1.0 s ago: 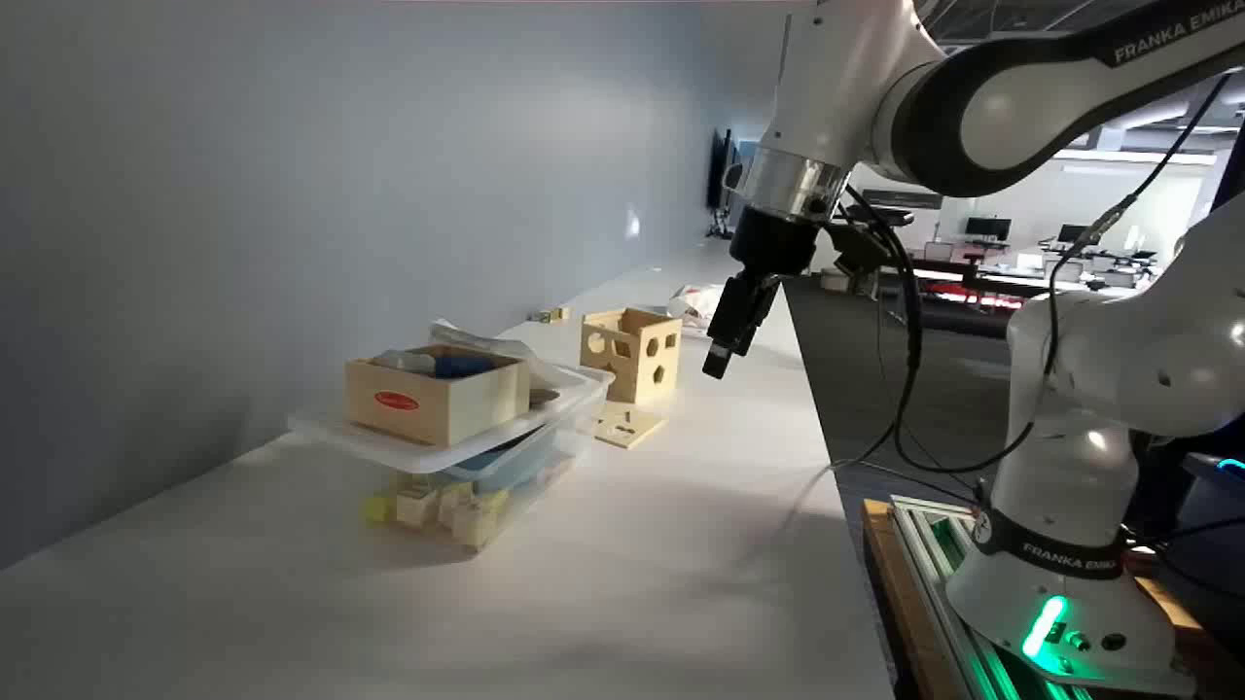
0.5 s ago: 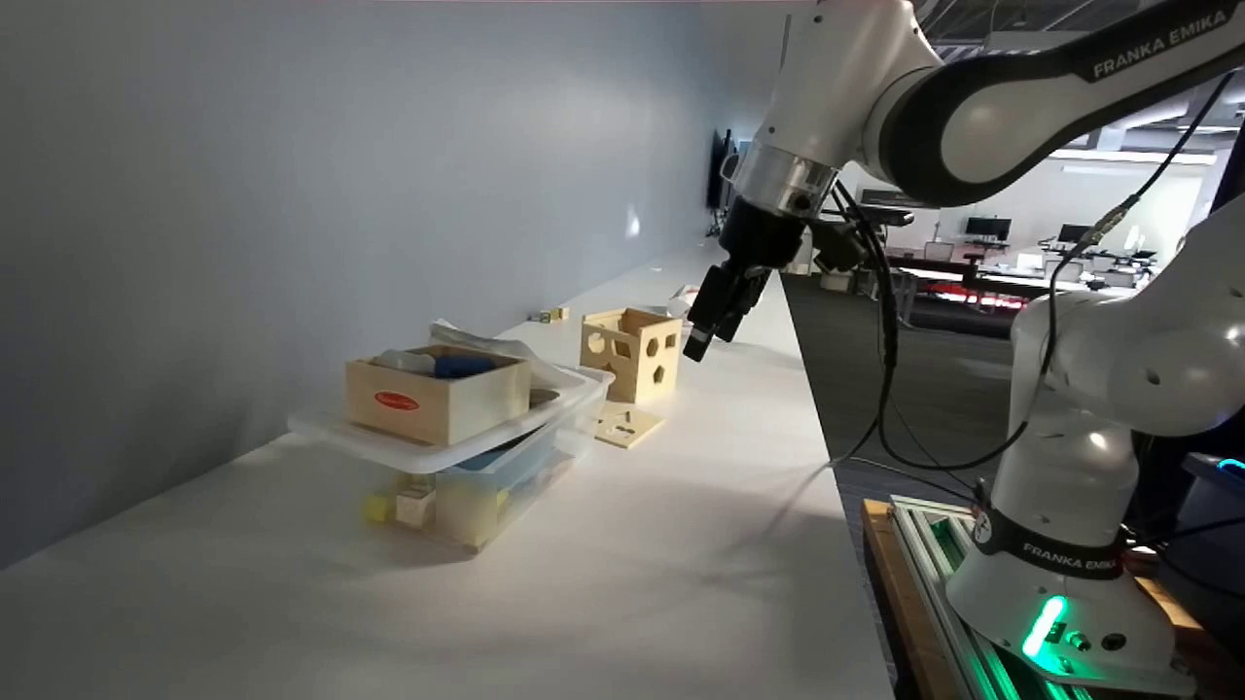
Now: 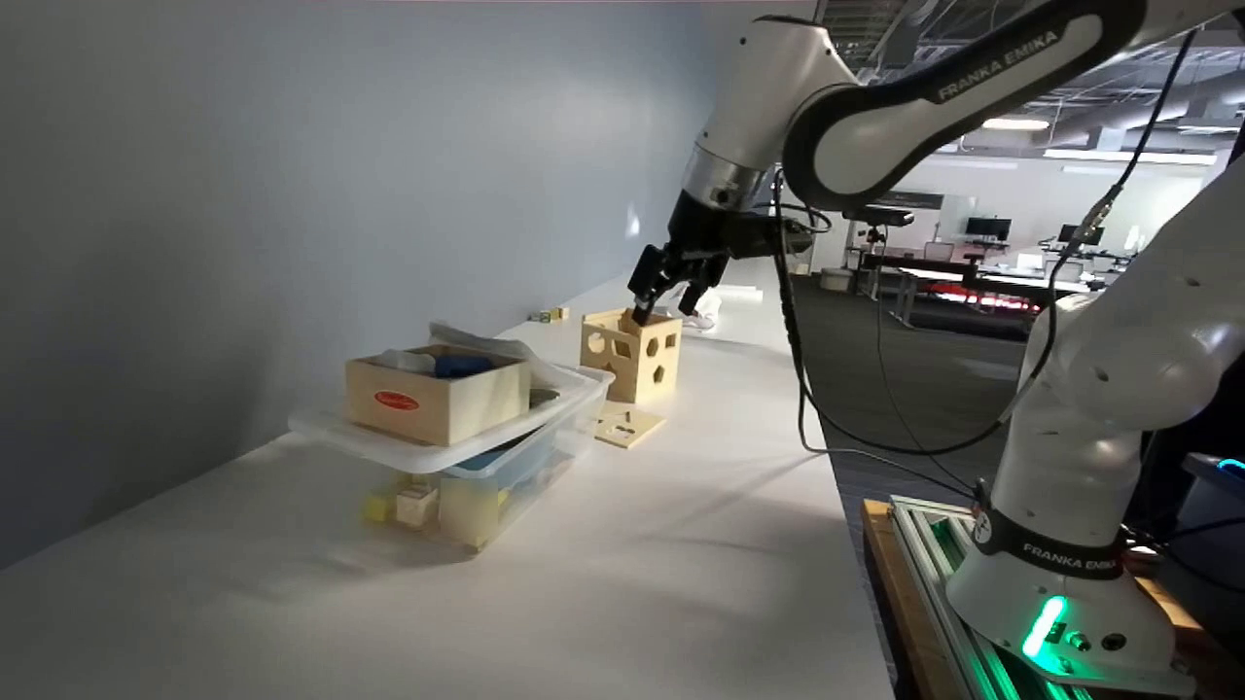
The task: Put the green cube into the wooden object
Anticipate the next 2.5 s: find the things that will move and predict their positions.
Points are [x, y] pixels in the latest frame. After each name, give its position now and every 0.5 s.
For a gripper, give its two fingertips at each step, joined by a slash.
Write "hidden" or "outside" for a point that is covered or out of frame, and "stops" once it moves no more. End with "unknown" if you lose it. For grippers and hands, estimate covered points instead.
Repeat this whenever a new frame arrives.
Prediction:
gripper: [683, 311]/[641, 321] [620, 304]/[565, 302] [611, 306]/[557, 305] [572, 318]/[516, 319] [534, 340]/[473, 342] [528, 364]/[482, 369]

